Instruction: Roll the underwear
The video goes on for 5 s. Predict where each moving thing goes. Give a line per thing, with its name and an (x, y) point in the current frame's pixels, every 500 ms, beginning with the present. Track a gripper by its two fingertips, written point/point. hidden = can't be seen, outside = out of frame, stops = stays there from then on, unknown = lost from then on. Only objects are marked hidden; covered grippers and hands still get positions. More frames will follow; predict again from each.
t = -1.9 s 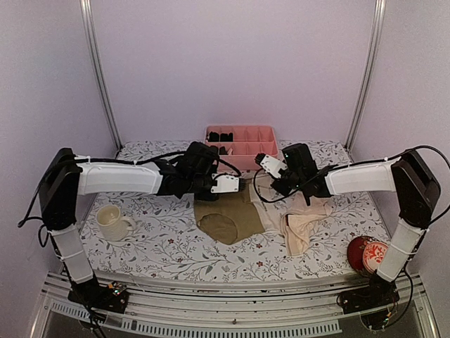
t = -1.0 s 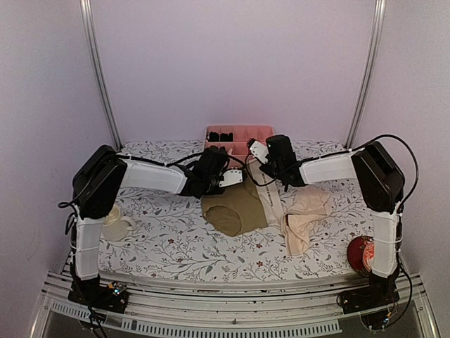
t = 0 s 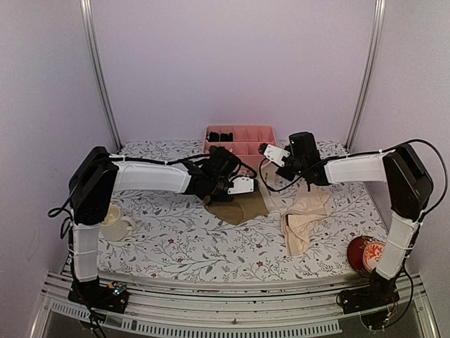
olive underwear with white waistband: (244, 197) (248, 201) (249, 204) (248, 204) (248, 204) (247, 204) (245, 203) (244, 203) (242, 202) (227, 197) (213, 192)
robot's left gripper: (229, 185)/(229, 185) (230, 201)/(230, 201) (235, 213)/(235, 214) (233, 216)/(233, 220) (224, 212)/(224, 223) (199, 185)/(202, 196) (202, 185)/(206, 197) (202, 196)/(204, 199) (200, 198)/(200, 198) (184, 186)/(184, 186) (170, 164)/(176, 182)
robot's right gripper: (279, 158)/(279, 158) (286, 188)/(286, 187) (287, 195)/(287, 194) (290, 199)/(290, 198) (291, 200)/(291, 198) (289, 197)/(289, 196) (289, 197)/(290, 196) (290, 197)/(290, 196) (289, 197)/(289, 196) (278, 203)/(278, 203) (262, 200)/(263, 192)

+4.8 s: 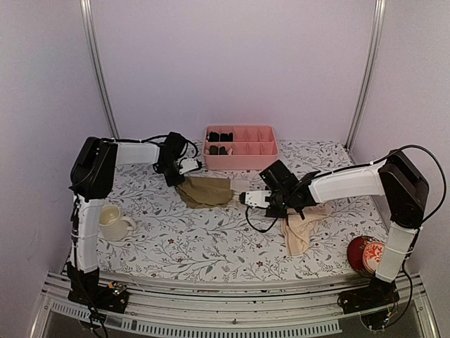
robot's left gripper: (176, 177)/(177, 180) (172, 157)/(181, 181) (195, 177)/(203, 202) (194, 180)/(202, 204) (192, 187)/(200, 211) (192, 185)/(199, 210) (216, 189)/(221, 211) (218, 193)/(223, 211) (207, 193)/(214, 210) (216, 196)/(222, 210) (213, 201)/(219, 213)
robot's right gripper: (267, 203)/(267, 202) (246, 201)/(254, 183) (245, 207)/(258, 186) (244, 203)/(259, 182) (246, 207)/(260, 186) (247, 208)/(262, 187) (248, 209)/(264, 188) stops

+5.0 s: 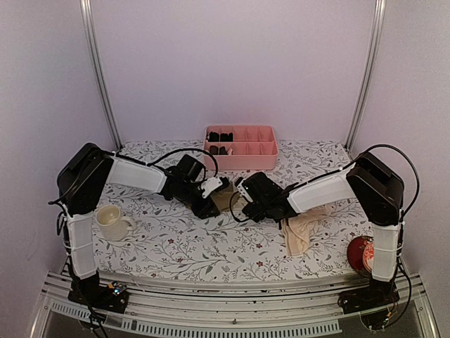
robot's left gripper: (212, 202)/(218, 214) (214, 204)/(220, 213) (218, 203)/(222, 209) (220, 208)/(220, 208) (218, 200)/(218, 200) (210, 202)/(210, 202) (207, 201)/(207, 201) (204, 202)/(206, 206) (198, 196)/(201, 220) (184, 161)/(197, 180) (177, 173)/(189, 190)
robot's right gripper: (250, 208)/(266, 188) (250, 208)/(266, 188) (250, 208)/(266, 189) (250, 208)/(266, 189) (251, 208)/(267, 188) (251, 208)/(267, 189) (251, 208)/(267, 188) (253, 216)/(267, 194) (250, 219)/(263, 193) (234, 205)/(250, 182) (227, 213)/(240, 190)

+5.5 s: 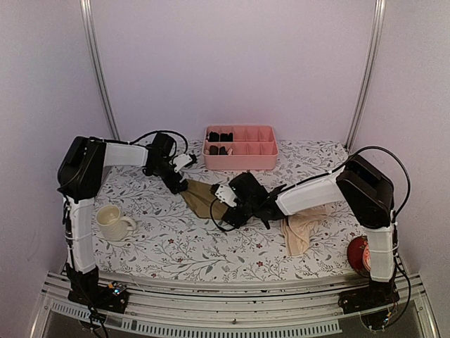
robot's left gripper: (173, 172)/(185, 189) (172, 155)/(184, 173) (196, 182)/(204, 203) (193, 198)/(200, 217) (192, 196)/(198, 220) (191, 181)/(198, 208) (199, 207)/(200, 231) (201, 217)/(201, 223) (205, 217)/(205, 218) (204, 218)/(204, 218) (200, 214)/(200, 232)
robot's right gripper: (225, 217)/(238, 193) (225, 199)/(243, 176) (253, 197)/(273, 180) (253, 201)/(272, 185) (256, 200)/(275, 183) (260, 199)/(281, 180) (267, 207)/(290, 189) (263, 209)/(286, 189) (257, 232)/(271, 204) (237, 238)/(241, 210) (240, 235)/(242, 207)

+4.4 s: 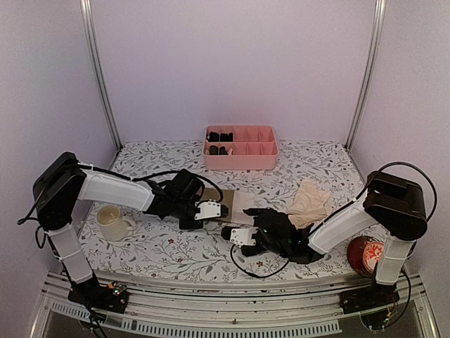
olive underwear with white waistband: (220, 206) (220, 207) (221, 207) (221, 208) (221, 208) (220, 210) (219, 211) (218, 211) (217, 211) (217, 212) (216, 217)
robot's left gripper: (204, 217)/(204, 218) (200, 215)/(199, 233) (203, 213)/(203, 223) (204, 221)/(204, 222) (204, 216)/(204, 216) (201, 218)/(201, 218) (197, 224)/(197, 225) (199, 220)/(199, 221) (198, 219)/(198, 220) (198, 218)/(198, 219) (193, 227)/(193, 227)
robot's right gripper: (240, 240)/(244, 211) (238, 236)/(241, 208) (245, 237)/(249, 208) (242, 243)/(243, 215) (226, 232)/(228, 206) (241, 226)/(242, 211) (238, 232)/(240, 217) (221, 236)/(223, 217) (221, 228)/(223, 213) (238, 230)/(238, 227) (238, 239)/(238, 239)

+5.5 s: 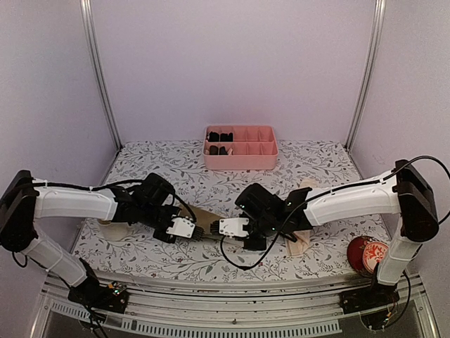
robot's left gripper: (189, 232)/(189, 233) (197, 224)/(197, 225) (200, 221)/(200, 222) (204, 215)/(204, 216) (207, 201)/(202, 219) (196, 175)/(200, 202) (191, 200)/(194, 216) (189, 204)/(191, 218) (186, 191)/(192, 217) (196, 200)/(199, 215) (194, 219)/(195, 227)
robot's right gripper: (238, 237)/(238, 237) (244, 237)/(244, 236) (249, 234)/(249, 234) (251, 226)/(252, 225) (257, 225)/(259, 219) (259, 218)/(266, 205) (245, 228)/(248, 223) (251, 234)/(253, 231) (251, 235)/(255, 230) (249, 230)/(252, 225) (252, 234)/(255, 230)

